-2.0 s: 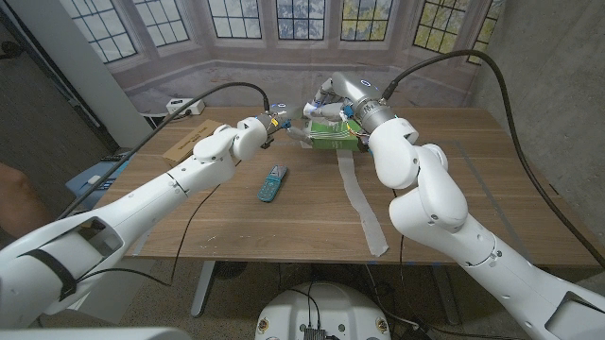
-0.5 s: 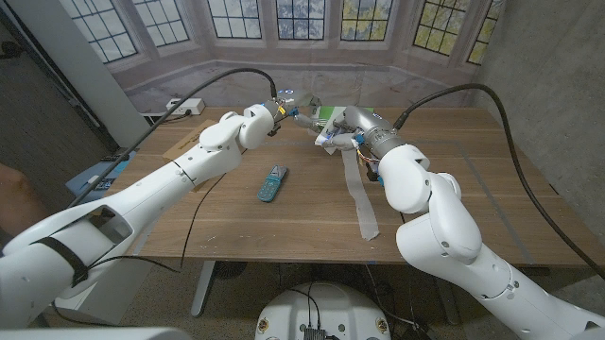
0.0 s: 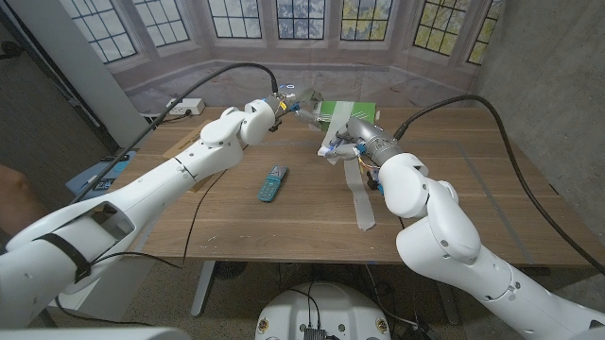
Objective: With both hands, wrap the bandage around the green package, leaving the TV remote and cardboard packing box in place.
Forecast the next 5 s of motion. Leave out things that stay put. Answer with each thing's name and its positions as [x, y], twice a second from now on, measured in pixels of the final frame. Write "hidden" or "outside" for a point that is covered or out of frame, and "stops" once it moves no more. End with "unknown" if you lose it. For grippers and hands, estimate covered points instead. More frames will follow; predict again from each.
green package: [348, 116] [351, 116] [352, 117] [352, 118] [353, 119] [354, 120] [356, 121] [358, 124] [357, 128] [360, 130] [360, 133]
white bandage: [347, 160] [347, 159] [348, 159] [350, 160] [351, 161] [352, 161] [354, 162] stops
robot's left hand: [318, 116] [321, 114] [321, 116] [321, 117] [322, 118] [324, 119] [326, 121] [327, 124] [326, 129] [329, 131] [329, 132]
robot's right hand: [330, 152] [335, 160] [340, 166] [343, 169] [347, 171] [349, 171] [353, 171] [356, 171] [360, 170] [362, 168] [363, 165]

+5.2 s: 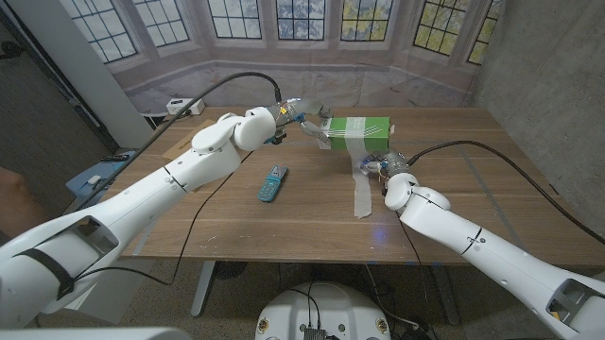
green package: [359, 134] [359, 137] [358, 141] [357, 145] [356, 148] [355, 153] [354, 158] [352, 162] [350, 166] [347, 169] [346, 172]
robot's left hand: [328, 134] [328, 137] [327, 142] [327, 147] [325, 149] [325, 154] [324, 159] [322, 162] [319, 166] [317, 168] [316, 169]
robot's right hand: [364, 164] [367, 160] [367, 155] [365, 151] [365, 148] [366, 144] [367, 143] [369, 142] [370, 142] [370, 139] [370, 135]

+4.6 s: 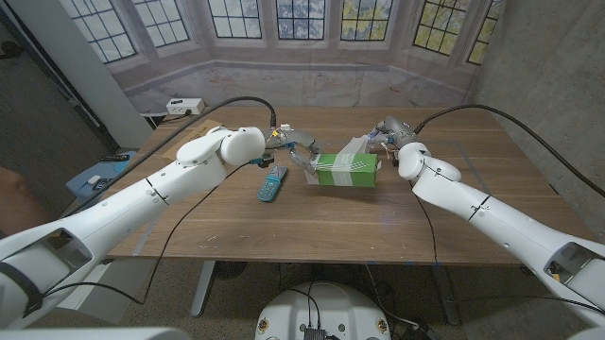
robot's left hand: [316, 168] [316, 170] [317, 173] [318, 174] [316, 176] [312, 177] stops
robot's right hand: [370, 138] [369, 134] [368, 128] [368, 125] [373, 128] [377, 126] [377, 121] [373, 121] [368, 121] [366, 118] [365, 117]

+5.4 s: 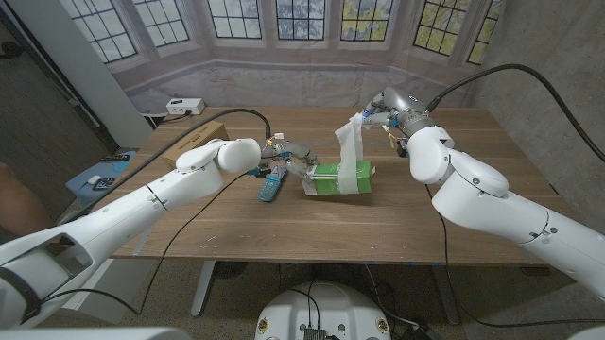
green package: [341, 178] [341, 173] [341, 168] [341, 163] [341, 158] [340, 151] [340, 146] [340, 143] stops
white bandage: [349, 150] [347, 149] [347, 149] [347, 148] [346, 148] [342, 147] [341, 149] [340, 149] [339, 151] stops
robot's left hand: [313, 179] [313, 175] [313, 172] [314, 167] [313, 161] [313, 155] [313, 152] stops
robot's right hand: [363, 118] [361, 121] [360, 124] [362, 127] [360, 132] [356, 137] [354, 143] [351, 153] [350, 162] [350, 167] [351, 168]

